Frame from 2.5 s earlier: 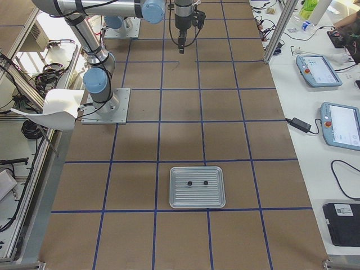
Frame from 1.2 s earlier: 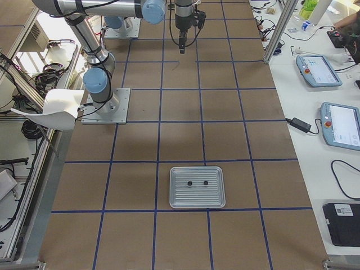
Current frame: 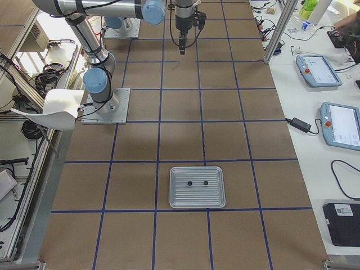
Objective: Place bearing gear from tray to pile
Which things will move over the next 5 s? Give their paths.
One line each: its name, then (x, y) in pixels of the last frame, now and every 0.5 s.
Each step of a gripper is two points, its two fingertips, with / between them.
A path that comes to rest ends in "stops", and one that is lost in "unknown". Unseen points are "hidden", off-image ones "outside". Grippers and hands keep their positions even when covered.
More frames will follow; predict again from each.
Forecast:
robot's right gripper: (184, 43)/(183, 54) (188, 55)/(186, 67) (190, 81)/(190, 96) (197, 121)/(200, 137) (200, 143)/(203, 159) (204, 157)/(208, 174) (209, 165)/(212, 183) (210, 170)/(214, 187) (211, 173)/(214, 188) (210, 176)/(212, 189) (208, 178)/(210, 189)

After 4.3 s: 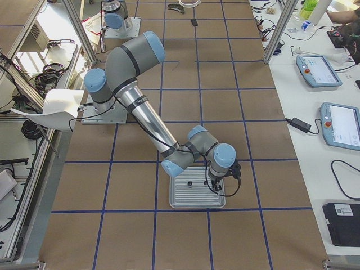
small black bearing gear: (206, 183) (206, 183) (205, 183) (205, 183) (204, 174) (202, 152) (199, 123) (197, 86) (194, 49) (191, 47) (188, 46)
robot's right gripper: (211, 174)/(214, 188) (208, 177)/(211, 189) (208, 178)/(209, 188) (207, 181)/(208, 185) (205, 176)/(206, 181) (201, 153)/(201, 158) (200, 113)/(199, 117) (198, 72)/(197, 75) (196, 48)/(195, 51) (193, 43)/(192, 45) (190, 44)/(189, 46)

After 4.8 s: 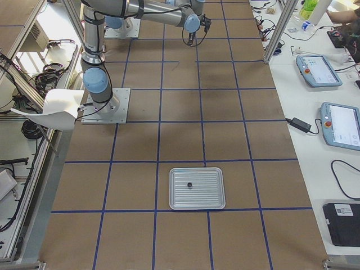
small black bearing gear: (189, 45) (186, 49) (183, 52) (181, 55) (181, 55) (181, 55) (181, 55) (181, 55) (181, 55) (181, 55) (183, 53)
robot's left gripper: outside outside outside outside outside/(186, 5) (183, 17)/(185, 24) (181, 37)/(183, 45) (180, 47)/(182, 55) (179, 50)/(181, 58) (180, 52)/(181, 58) (181, 54)/(181, 56)
robot's right gripper: (191, 43)/(190, 45) (187, 45)/(186, 48) (182, 49)/(181, 52) (183, 45)/(182, 52) (190, 44)/(191, 54) (191, 62)/(195, 74) (191, 97)/(196, 111) (189, 130)/(195, 146) (186, 157)/(193, 174) (190, 173)/(198, 189) (190, 177)/(197, 191)

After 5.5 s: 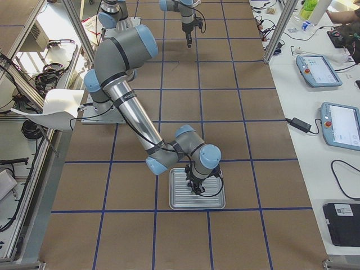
small black bearing gear: (189, 47) (188, 35) (186, 24) (185, 19) (184, 20) (183, 21) hidden hidden hidden hidden hidden
small black bearing gear: (190, 184) (190, 184) (190, 184) hidden hidden hidden hidden (198, 69) (196, 60) (192, 53) (186, 49)
robot's left gripper: (188, 46)/(189, 48) (190, 31)/(190, 33) (186, 20)/(186, 22) (184, 16)/(184, 18) (183, 17)/(183, 19) (184, 14)/(183, 19) (187, 12)/(186, 19) (188, 6)/(188, 13) outside/(184, 0) outside outside
robot's right gripper: (188, 180)/(193, 191) (186, 181)/(191, 191) (186, 181)/(190, 190) (187, 184)/(189, 188) (188, 182)/(190, 187) (191, 162)/(191, 167) (196, 120)/(195, 125) (199, 81)/(198, 84) (198, 56)/(197, 59) (195, 48)/(194, 51) (187, 46)/(186, 49)

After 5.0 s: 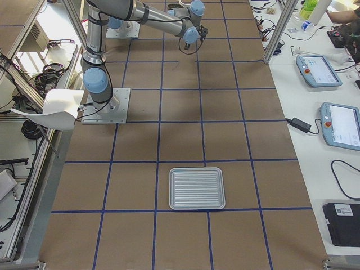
robot's left gripper: outside outside outside outside outside/(187, 2) (185, 16)/(185, 24) (182, 39)/(183, 47) (184, 46)/(184, 54) (185, 49)/(185, 56) (185, 52)/(185, 56) (187, 50)/(187, 52)
robot's right gripper: (187, 46)/(187, 49) (183, 47)/(182, 49) (183, 49)/(182, 52) (187, 48)/(185, 57) (193, 47)/(191, 58) (194, 54)/(193, 66) (187, 45)/(186, 57) (183, 47)/(182, 58) stops

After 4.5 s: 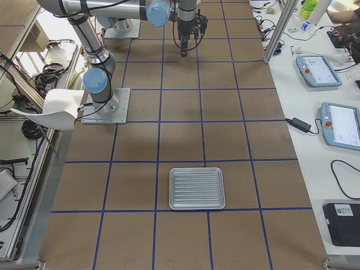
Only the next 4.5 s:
robot's left gripper: (185, 53)/(185, 56) (188, 50)/(188, 52) (190, 41)/(190, 43) (190, 20)/(190, 22) (187, 11)/(187, 12) (184, 11)/(184, 13) (186, 6)/(185, 12) outside/(190, 4) outside outside

